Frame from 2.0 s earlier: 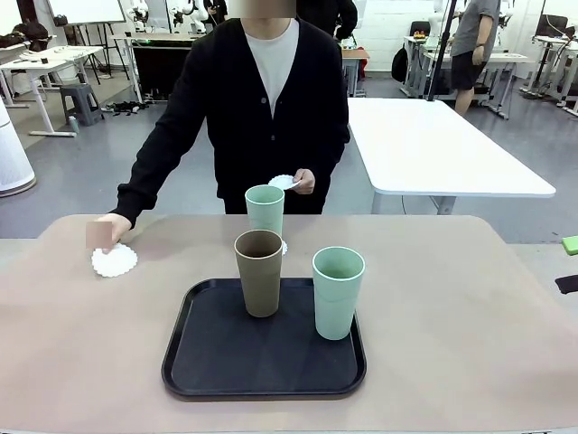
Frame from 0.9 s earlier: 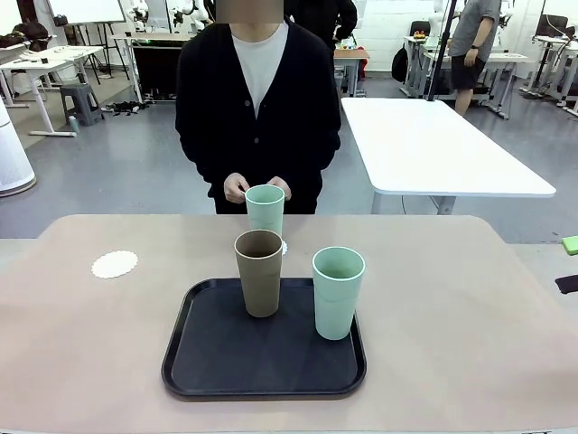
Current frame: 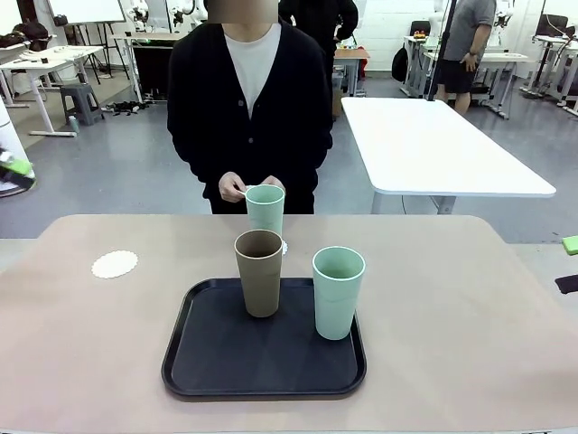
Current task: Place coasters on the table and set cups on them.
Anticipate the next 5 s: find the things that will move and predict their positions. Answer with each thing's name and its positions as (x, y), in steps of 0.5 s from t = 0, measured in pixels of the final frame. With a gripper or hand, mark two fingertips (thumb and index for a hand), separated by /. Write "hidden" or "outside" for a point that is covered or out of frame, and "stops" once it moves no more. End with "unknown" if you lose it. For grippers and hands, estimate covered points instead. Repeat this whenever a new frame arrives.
white scalloped coaster: (258, 192) (261, 191) (266, 190) (269, 189) (272, 188) (268, 188) (264, 189) (259, 191) (260, 191) (258, 192) (255, 193)
hand on the left: (246, 190)/(245, 196) (248, 189)/(247, 195) (256, 187)/(253, 193) (258, 186)/(255, 192) (261, 184)/(257, 191) (258, 184)/(255, 191) (252, 186)/(251, 193) (247, 188)/(247, 194) (247, 189)/(247, 195) (245, 189)/(246, 195) (242, 191)/(243, 197)
hand on the right: (262, 186)/(265, 194) (265, 185)/(268, 193) (274, 185)/(275, 193) (276, 185)/(278, 192) (278, 184)/(281, 192) (275, 184)/(278, 192) (270, 185)/(272, 193) (264, 185)/(266, 193) (264, 186)/(266, 194) (262, 186)/(265, 194) (258, 186)/(262, 194)
robot's left gripper: (26, 172)/(31, 188) (89, 188)/(93, 175) (151, 220)/(154, 194) (173, 248)/(178, 217) (171, 244)/(176, 214) (197, 243)/(209, 211) (200, 281)/(217, 254) (217, 278)/(231, 251) (219, 280)/(232, 252) (219, 279)/(233, 251) (230, 282)/(242, 256)

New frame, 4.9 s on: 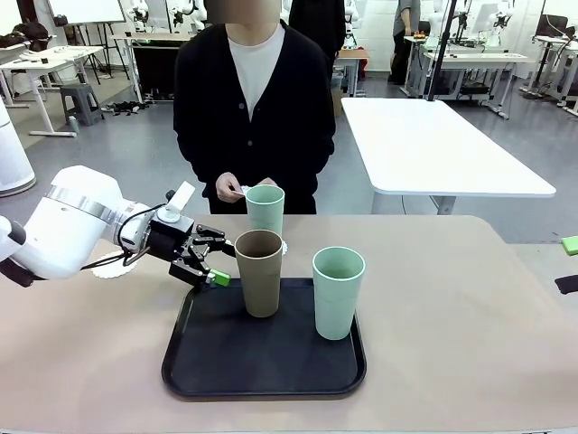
brown cup: (259, 273) (259, 273) (259, 273) (261, 273) (265, 273) (268, 274) (269, 272) (269, 270) (229, 217) (201, 192) (167, 196)
white scalloped coaster: (255, 193) (257, 193) (262, 192) (264, 192) (265, 191) (266, 191) stops
hand on the left: (241, 191)/(242, 196) (244, 192)/(245, 198) (250, 190)/(249, 196) (253, 189)/(251, 195) (254, 188)/(252, 194) (255, 187)/(253, 194) (256, 186)/(254, 193) stops
hand on the right: (257, 186)/(261, 194) (261, 187)/(264, 194) (269, 187)/(272, 194) (272, 186)/(275, 194) (273, 186)/(275, 194) stops
robot's left gripper: (230, 281)/(241, 254) (231, 289)/(244, 262) (235, 293)/(249, 263) (247, 297)/(261, 267) (255, 298)/(269, 269) (266, 301)/(281, 271) (275, 297)/(284, 278) (273, 296)/(284, 271) (237, 245)/(248, 222) (210, 218)/(222, 197) (204, 221)/(215, 199)

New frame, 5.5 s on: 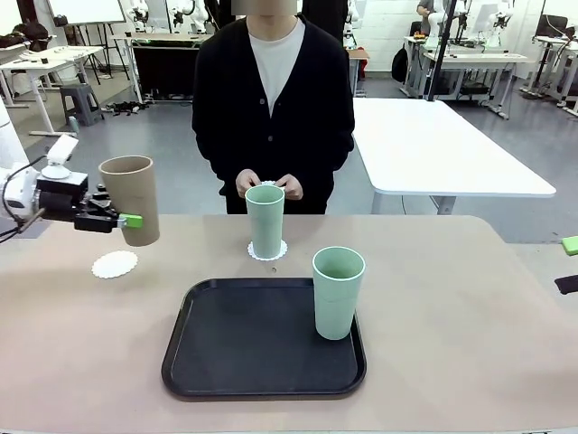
brown cup: (133, 200) (112, 197) (92, 194) (89, 197) (91, 202) (92, 209) (89, 217) (94, 224) (95, 225) (97, 229) (98, 232)
robot's left gripper: (142, 222)/(149, 203) (121, 219)/(126, 201) (102, 216)/(107, 197) (101, 217)/(106, 198) (102, 218)/(106, 199) (106, 235)/(113, 213) (101, 240)/(107, 218) (106, 245)/(111, 225) (107, 245)/(111, 226) (108, 249)/(112, 230) (110, 252)/(115, 233)

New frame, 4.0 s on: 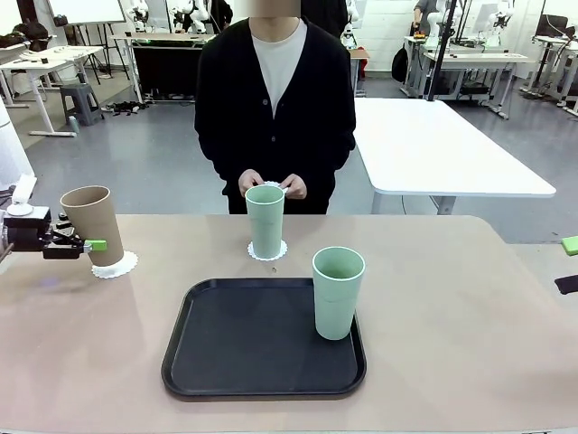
brown cup: (95, 225) (97, 229) (98, 232) stops
robot's left gripper: (107, 245)/(111, 226) (108, 249)/(112, 230) (110, 252)/(115, 233) (111, 254)/(116, 234) (110, 257)/(116, 235) (108, 260)/(115, 237) (106, 258)/(112, 235) (98, 261)/(105, 237) (90, 272)/(99, 246) (50, 259)/(59, 232) outside

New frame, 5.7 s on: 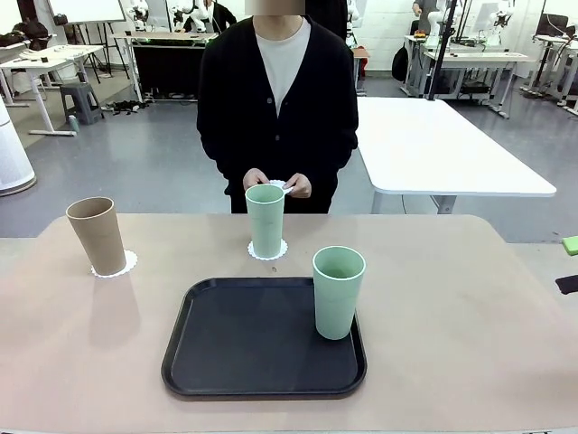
white scalloped coaster: (277, 187) (277, 187) (277, 188) (277, 189) (277, 189) (276, 189) (277, 189) (279, 189) (320, 182) (412, 246) (430, 264)
hand on the right: (284, 185)/(286, 193) (284, 186)/(286, 193) (284, 187)/(286, 193) (284, 187)/(286, 194) (284, 187)/(286, 194) (284, 187)/(286, 194) (285, 187)/(287, 194) (286, 187)/(289, 193) (331, 180)/(325, 187) (411, 238)/(400, 236) (423, 238)/(419, 245)
robot's right gripper: (560, 286)/(564, 247) (560, 286)/(564, 247) (560, 286)/(564, 247) (560, 286)/(564, 247) (560, 286)/(564, 247) (560, 286)/(564, 247) (560, 286)/(564, 247) (560, 286)/(564, 247) (560, 286)/(564, 247) (560, 286)/(564, 247) (556, 275)/(548, 247)

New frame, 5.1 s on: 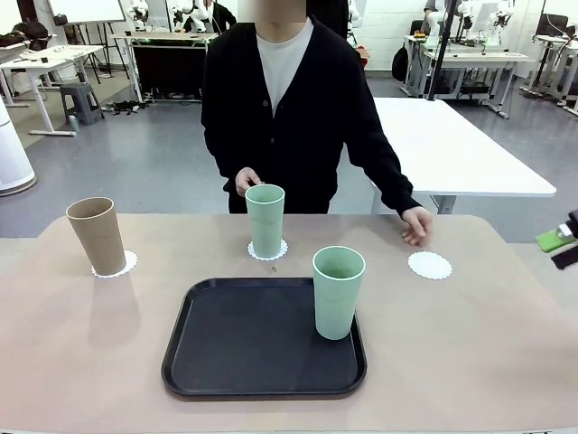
hand on the left: (261, 184)/(256, 191) (256, 184)/(252, 193) (251, 186)/(249, 192) (250, 187)/(248, 194) (248, 195)/(245, 202) (232, 214)/(227, 223) outside outside outside outside outside
hand on the right: (422, 235)/(420, 245) (289, 203)/(285, 208) (269, 185)/(271, 196) (271, 190)/(272, 200) (281, 200)/(280, 208) outside outside outside outside outside outside
robot's right gripper: (555, 267)/(541, 246) (493, 215)/(476, 224) (442, 228)/(429, 256) (441, 226)/(429, 254) (417, 209)/(419, 242) (414, 238)/(431, 269) (408, 252)/(422, 282) (410, 253)/(425, 282) (402, 262)/(419, 293) (381, 264)/(393, 293) (365, 273)/(378, 304)

